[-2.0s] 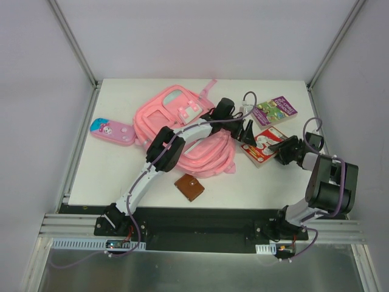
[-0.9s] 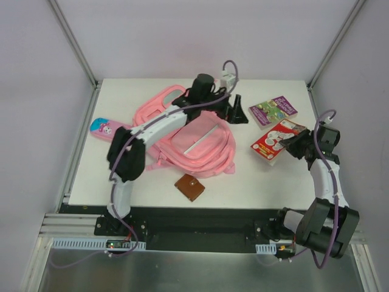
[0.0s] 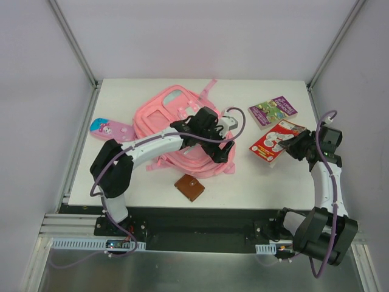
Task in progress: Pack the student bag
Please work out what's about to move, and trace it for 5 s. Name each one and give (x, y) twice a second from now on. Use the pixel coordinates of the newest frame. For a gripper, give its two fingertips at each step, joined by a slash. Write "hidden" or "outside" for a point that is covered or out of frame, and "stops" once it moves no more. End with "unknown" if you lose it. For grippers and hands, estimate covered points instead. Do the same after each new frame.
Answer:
red book: (278, 141) (277, 141) (277, 141) (277, 141) (265, 138) (237, 141) (209, 145) (191, 141) (176, 138) (178, 138) (180, 139)
robot's left gripper: (217, 147)/(228, 161) (220, 152)/(227, 160) (222, 155)/(225, 158) (224, 158)/(225, 158) (218, 127)/(218, 127) (206, 120)/(207, 120) (201, 117)/(201, 118) (194, 119)/(194, 120) stops
robot's right gripper: (281, 144)/(282, 145) (281, 144)/(282, 145) (281, 144)/(282, 145) (280, 144)/(281, 145) (271, 141)/(272, 142) (242, 142)/(243, 143) (210, 151)/(211, 152) (195, 133)/(196, 134) (184, 136)/(190, 141) (193, 138)/(201, 144) (188, 155)/(199, 161)

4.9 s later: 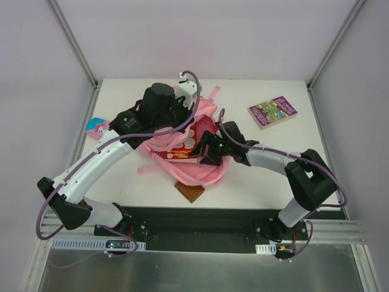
red book: (180, 139) (180, 139) (181, 133) (181, 130) (181, 130) (180, 129) (171, 125) hidden hidden hidden hidden
robot's left gripper: (193, 118)/(193, 118) (193, 117)/(193, 118) (193, 118)/(193, 118) (193, 118)/(194, 118) (193, 117)/(194, 118) (193, 117)/(194, 118) (192, 117)/(192, 117) (192, 117)/(193, 117) (204, 124)/(211, 129) (209, 124)/(219, 133) (208, 126)/(218, 135)
robot's right gripper: (189, 156)/(200, 161) (186, 155)/(193, 161) (190, 142)/(192, 144) (177, 136)/(183, 141) (183, 137)/(192, 143) (181, 135)/(189, 140) (175, 131)/(182, 135) (203, 128)/(212, 134) (256, 125)/(270, 138) (271, 109)/(285, 121) (276, 111)/(288, 120)

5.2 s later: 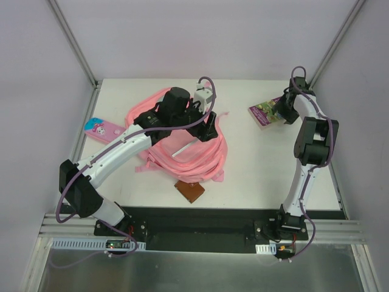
purple and green book: (273, 112) (272, 111) (271, 110) (270, 110) (270, 109) (270, 109) (270, 109) (270, 110) (260, 119) (257, 132) (257, 132)
robot's right gripper: (275, 115)/(285, 122) (276, 116)/(281, 120) (279, 118)/(279, 118) (278, 118)/(278, 118) (275, 107)/(288, 116) (281, 92)/(296, 101) (284, 92)/(297, 101) (273, 95)/(286, 103) (262, 116)/(279, 116) (262, 141)/(281, 140) (260, 102)/(280, 104)

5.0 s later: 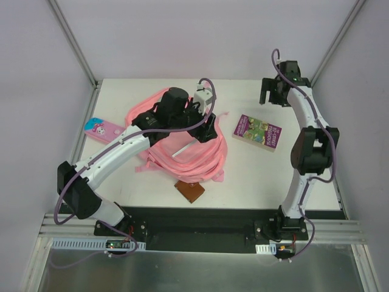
purple and green book: (257, 132) (257, 132) (258, 141) (260, 148) (260, 148) (260, 148) (260, 148) (259, 147) (258, 146) (258, 145) (264, 143)
robot's left gripper: (208, 125)/(218, 135) (204, 124)/(215, 135) (204, 125)/(215, 136) (209, 120)/(221, 131) (236, 114)/(248, 126) (244, 130)/(254, 139) (245, 134)/(254, 140) (244, 137)/(253, 142) stops
robot's right gripper: (262, 104)/(282, 106) (246, 114)/(263, 114) (238, 125)/(255, 123) (251, 113)/(270, 117) (273, 145)/(286, 159) (268, 152)/(277, 168) (266, 145)/(272, 162) (264, 144)/(268, 161) (264, 143)/(267, 155) (260, 145)/(262, 152) (259, 147)/(260, 149)

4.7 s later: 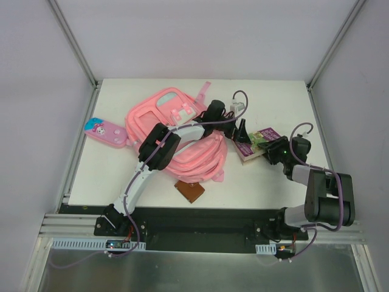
purple and green book: (258, 145) (269, 141) (275, 139) (276, 138) (275, 138) (276, 137) (274, 137) (266, 136) (235, 141) (203, 152) (179, 142)
robot's left gripper: (244, 138)/(252, 143) (239, 133)/(249, 139) (214, 122)/(227, 135) (205, 148)/(217, 164) (210, 154)/(220, 168) (213, 158)/(214, 161) (213, 158)/(213, 158) (202, 127)/(202, 128) (187, 120)/(187, 121) (182, 117)/(182, 118) (176, 116)/(177, 117)
robot's right gripper: (258, 144)/(260, 150) (268, 146)/(270, 148) (276, 143)/(277, 145) (277, 140)/(278, 142) (276, 140)/(278, 142) (277, 139)/(278, 141) (275, 140)/(276, 142) (269, 140)/(270, 142) (243, 143)/(244, 144) (207, 160)/(208, 161) (183, 142)/(184, 143)

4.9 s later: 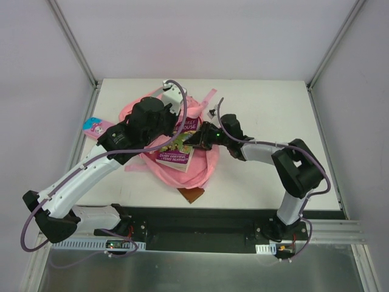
purple and green book: (180, 144) (170, 134) (165, 130) (165, 131) (165, 131) (167, 131) (175, 132) (181, 147) (184, 156) (183, 151) (173, 144)
robot's right gripper: (184, 143)/(186, 144) (171, 131)/(172, 132) (175, 133)/(183, 141) (168, 144)/(176, 153) (163, 145)/(170, 153) (164, 144)/(165, 145) (181, 144)/(183, 145) (200, 166)/(202, 167) (197, 166)/(199, 167) (194, 157)/(195, 158) (189, 160)/(190, 161)

